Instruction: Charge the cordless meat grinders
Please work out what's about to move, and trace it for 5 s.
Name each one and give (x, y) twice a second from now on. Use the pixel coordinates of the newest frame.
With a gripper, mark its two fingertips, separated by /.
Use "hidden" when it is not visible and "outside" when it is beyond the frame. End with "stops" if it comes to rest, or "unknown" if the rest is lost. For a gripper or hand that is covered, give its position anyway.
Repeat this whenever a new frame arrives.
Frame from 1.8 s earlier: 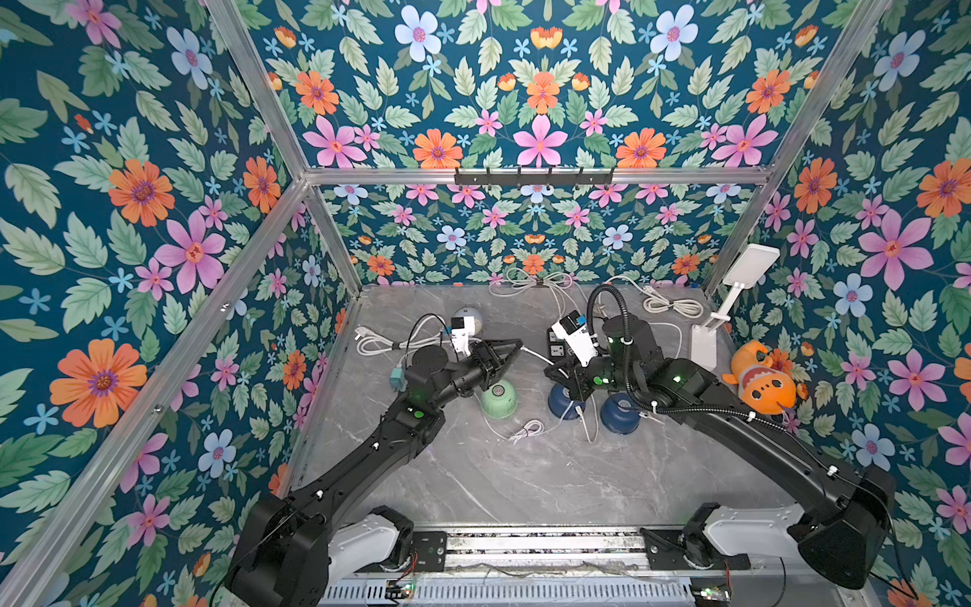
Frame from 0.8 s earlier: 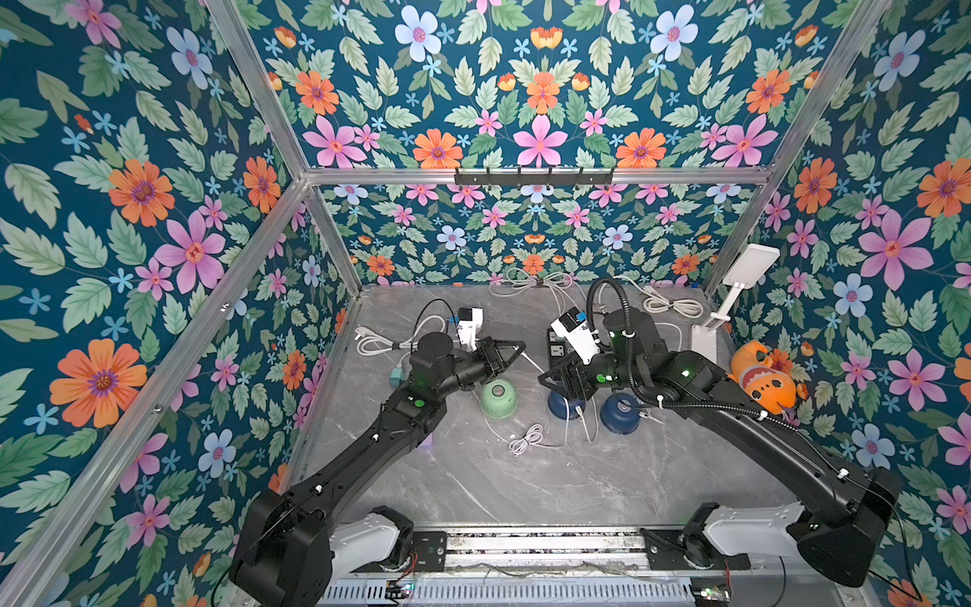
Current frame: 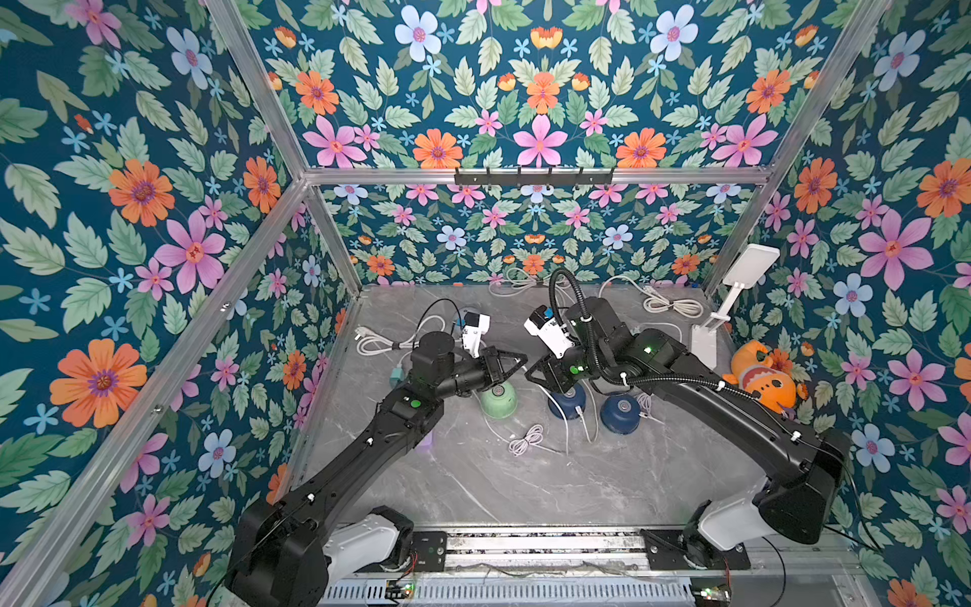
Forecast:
green meat grinder: (498, 399) (498, 399) (498, 399) (498, 399) (498, 399) (498, 399) (498, 399) (498, 401) (500, 403) (502, 390) (504, 373)
robot's left gripper: (526, 358)/(527, 358) (526, 361)/(527, 361) (526, 363)/(527, 362) (526, 363)/(527, 362) (487, 371)/(509, 365) (481, 421)/(510, 432) (479, 411)/(509, 427) (481, 402)/(512, 417) (485, 397)/(515, 411) (486, 393)/(514, 407) (492, 363)/(523, 381)
robot's right gripper: (526, 376)/(537, 368) (522, 375)/(529, 369) (523, 374)/(527, 371) (523, 374)/(525, 373) (534, 377)/(535, 376) (525, 376)/(527, 375) (512, 382)/(514, 382) (506, 387)/(507, 386) (502, 389)/(503, 389) (510, 385)/(511, 385) (550, 371)/(551, 370)

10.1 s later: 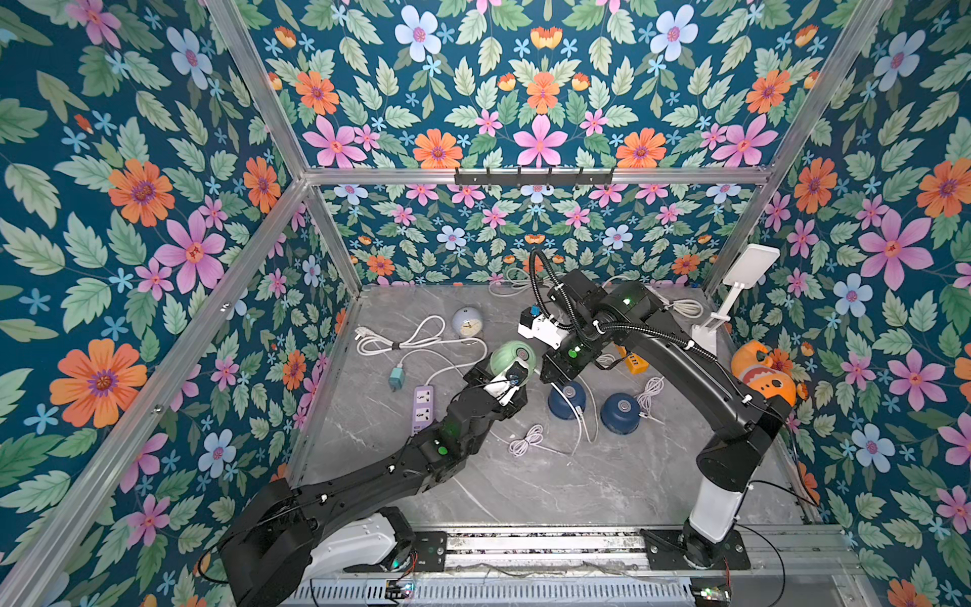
green meat grinder: (513, 363) (515, 363) (517, 374) (517, 391) (508, 393) (509, 401) (510, 407) (504, 404) stops
robot's left gripper: (499, 359)/(526, 381) (502, 358)/(530, 381) (502, 362)/(530, 385) (502, 388)/(529, 409) (495, 390)/(523, 403) (497, 396)/(524, 409) (495, 397)/(528, 412) (488, 405)/(523, 419) (471, 415)/(509, 419) (467, 429)/(506, 434) (394, 368)/(420, 362)
robot's right gripper: (541, 379)/(543, 378) (542, 380)/(543, 378) (542, 385)/(545, 381) (544, 391)/(564, 369) (537, 380)/(559, 365) (543, 380)/(565, 365) (545, 382)/(570, 364) (549, 384)/(577, 363) (560, 373)/(595, 360) (571, 379)/(606, 364) (542, 390)/(562, 378)

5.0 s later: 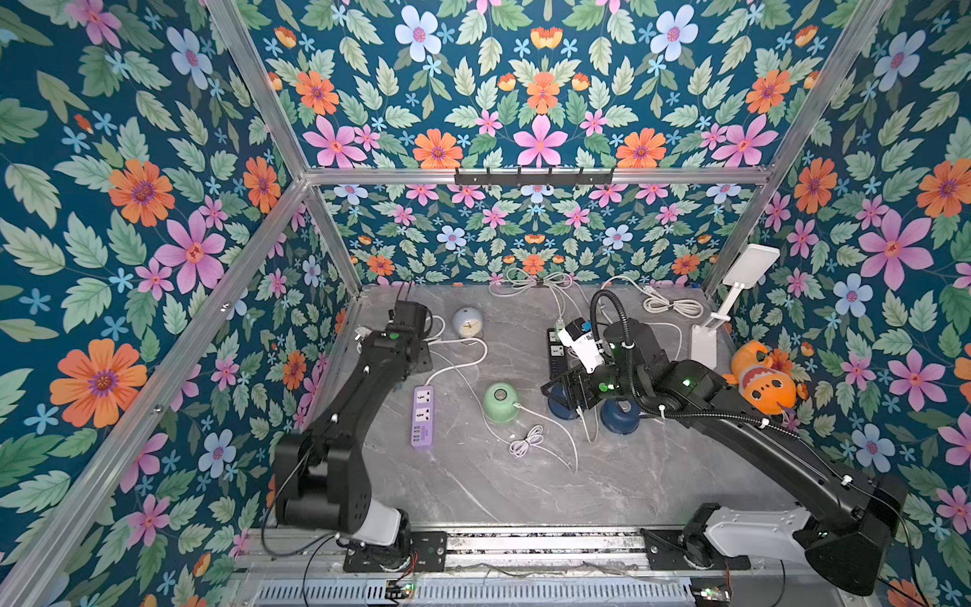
teal charger plug: (396, 376) (396, 376) (396, 376) (442, 366) (489, 357) (505, 373) (519, 385) (519, 380) (516, 381) (511, 381) (505, 377)
robot's left gripper: (395, 368)/(420, 362) (387, 376)/(412, 374) (391, 384)/(408, 382) (396, 372)/(405, 371) (486, 365)/(493, 368) (515, 392)/(519, 397) (518, 392)/(521, 396) (519, 389)/(523, 393) (520, 393)/(523, 396) (519, 392)/(523, 396) (443, 367)/(474, 365)
robot's right gripper: (542, 390)/(562, 378) (528, 394)/(548, 381) (526, 394)/(547, 382) (527, 394)/(548, 381) (543, 379)/(559, 355) (538, 363)/(538, 348) (525, 385)/(524, 378) (523, 385)/(523, 381) (521, 387)/(521, 384) (519, 388)/(520, 385) (526, 373)/(531, 371)

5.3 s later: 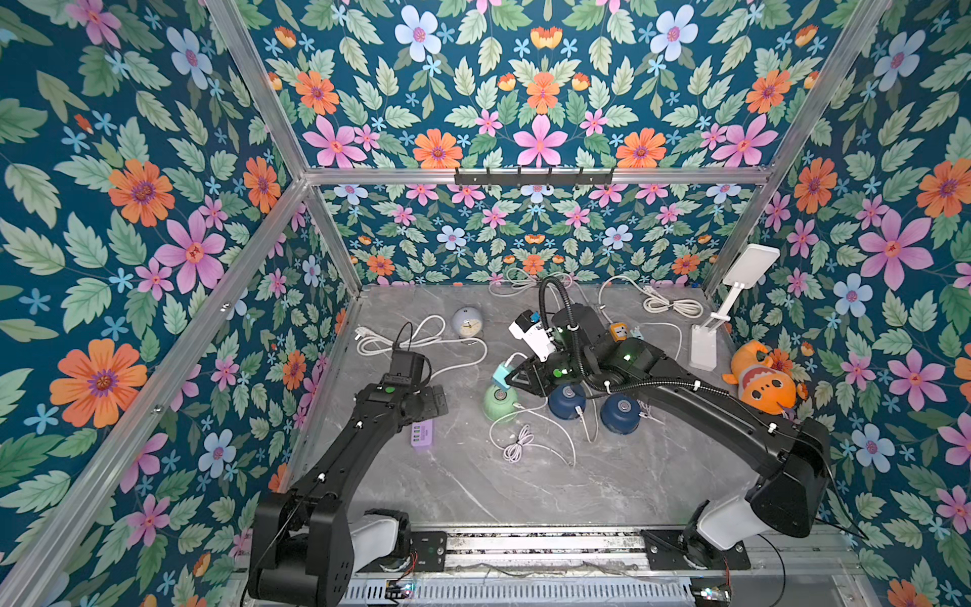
white bundled charging cable: (525, 434) (525, 434) (525, 434) (525, 437) (520, 442) (520, 442) (517, 445) stops
purple power strip: (423, 416) (431, 421) (454, 437) stops
robot's left gripper: (402, 415)/(440, 404) (421, 427)/(444, 422) (447, 449)/(467, 443) (426, 412)/(462, 392) (379, 394)/(411, 370) (383, 397)/(412, 374) stops
robot's right gripper: (508, 379)/(515, 374) (510, 379)/(518, 374) (516, 385)/(523, 380) (496, 391)/(505, 386) (472, 416)/(482, 412) (470, 426)/(480, 423) (464, 427)/(475, 424) (459, 428)/(469, 425) stops

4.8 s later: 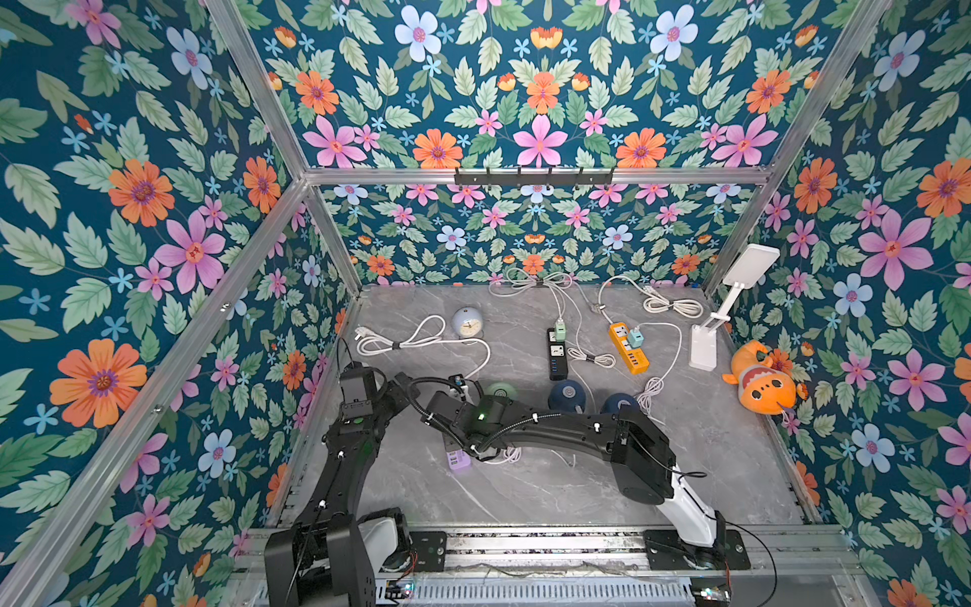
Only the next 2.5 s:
robot's left gripper: (385, 404)/(413, 381) (378, 406)/(405, 382) (374, 398)/(400, 373) (370, 384)/(398, 360) (351, 328)/(385, 312) (369, 386)/(406, 376)
robot's right gripper: (456, 430)/(467, 427) (456, 437)/(467, 433) (455, 436)/(472, 430) (456, 397)/(494, 384) (650, 322)/(686, 328) (656, 383)/(691, 388)

